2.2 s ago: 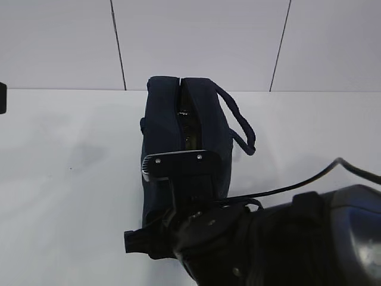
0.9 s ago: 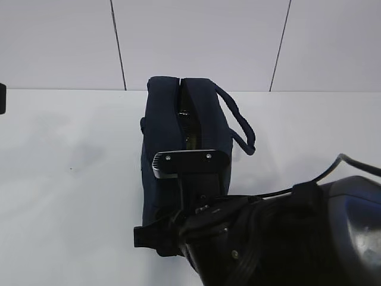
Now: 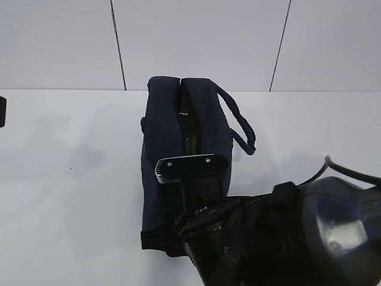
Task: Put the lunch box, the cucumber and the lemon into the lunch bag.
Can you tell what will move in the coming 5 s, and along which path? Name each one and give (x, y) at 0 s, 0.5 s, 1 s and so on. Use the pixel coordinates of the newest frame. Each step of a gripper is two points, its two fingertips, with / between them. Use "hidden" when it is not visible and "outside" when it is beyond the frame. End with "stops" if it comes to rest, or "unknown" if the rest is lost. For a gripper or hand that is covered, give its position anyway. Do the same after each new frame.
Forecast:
navy lunch bag: (186, 155) (186, 155) (186, 155) (186, 155) (190, 156) (190, 156) (188, 155) (183, 153) (177, 150) (169, 154) (162, 150)
robot's left gripper: outside/(2, 109) outside/(2, 110) outside/(2, 111) outside/(1, 111) outside/(0, 111) outside outside outside outside outside outside
robot's right gripper: (170, 240)/(198, 233) (179, 236)/(192, 233) (187, 234)/(189, 233) (193, 234)/(194, 233) (198, 224)/(199, 223) (198, 218)/(199, 218) (191, 210)/(193, 209) (177, 184)/(179, 183) (161, 134)/(163, 133) (146, 128)/(148, 127) (107, 122)/(108, 121)

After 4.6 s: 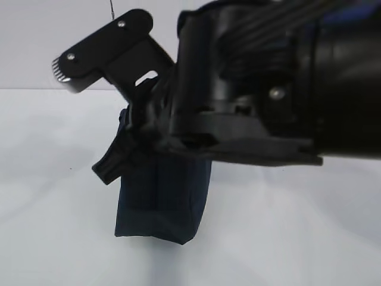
navy lunch bag: (167, 156) (160, 148) (167, 135) (170, 127) (167, 127) (160, 128) (161, 127) (156, 127) (153, 125) stops
robot's left gripper: outside outside outside outside outside/(14, 82) outside/(18, 76) (10, 76)/(42, 84) (50, 97)/(80, 105) (73, 117)/(100, 125) (91, 124)/(116, 141) (93, 102)/(120, 117)
robot's right gripper: (136, 138)/(137, 137) (102, 116)/(103, 115) (97, 90)/(98, 89) (100, 76)/(101, 75) (101, 85)/(103, 85) (87, 90)/(88, 90) (93, 77)/(94, 77) (82, 86)/(83, 87) (77, 73)/(78, 73) stops

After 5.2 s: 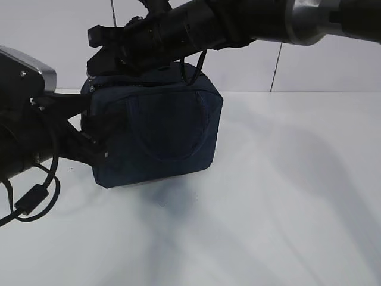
navy lunch bag: (151, 125) (151, 125) (151, 125) (152, 124) (149, 123) (142, 121) (139, 119) stops
robot's left gripper: (97, 102)/(123, 116) (99, 110)/(124, 121) (103, 111)/(124, 120) (112, 109)/(115, 110) (108, 111)/(108, 111) (97, 109)/(98, 109) (96, 107)/(96, 107) (89, 109)/(90, 109) stops
robot's right gripper: (78, 73)/(79, 73) (77, 73)/(79, 73) (77, 73)/(78, 73) (77, 72)/(78, 72) (77, 72)/(78, 73) (76, 72)/(77, 72) (72, 61)/(74, 61) (85, 69)/(87, 69) (85, 67)/(86, 67) (79, 61)/(80, 61) (90, 51)/(91, 51)

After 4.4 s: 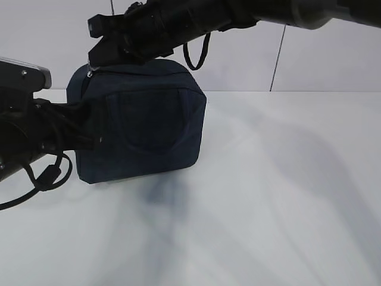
robot's right gripper: (79, 63)/(80, 63) (90, 53)/(91, 53) (94, 53)/(95, 53) (107, 63)/(108, 63) (117, 69)/(118, 69) (121, 73)/(122, 73) (113, 72)/(114, 71) (94, 81)/(95, 81) (96, 84)/(97, 84) (110, 86)/(111, 86) (128, 83)/(129, 83)

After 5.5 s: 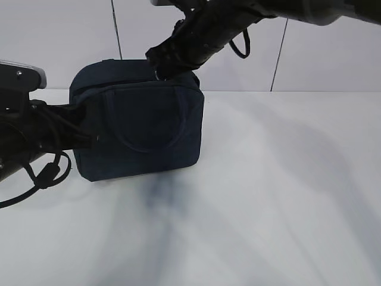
robot's right gripper: (155, 78)/(156, 78) (184, 71)/(185, 71) (200, 70)/(201, 70) (198, 77)/(199, 77) (187, 86)/(188, 86) (179, 89)/(180, 89) (185, 88)/(186, 88) (184, 93)/(184, 93) (185, 104)/(186, 104) (185, 119)/(186, 119) (183, 119)/(184, 119)

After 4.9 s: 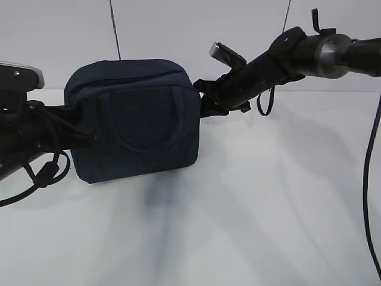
robot's left gripper: (84, 111)/(84, 111) (83, 111)/(84, 111) (78, 109)/(80, 110) (52, 92)/(83, 92) (33, 88)/(64, 88) (7, 136)/(33, 148) outside stops
robot's right gripper: (184, 119)/(185, 119) (178, 118)/(194, 122) (191, 106)/(210, 111) (197, 91)/(217, 95) (214, 82)/(236, 84) (226, 18)/(258, 15) outside outside stops

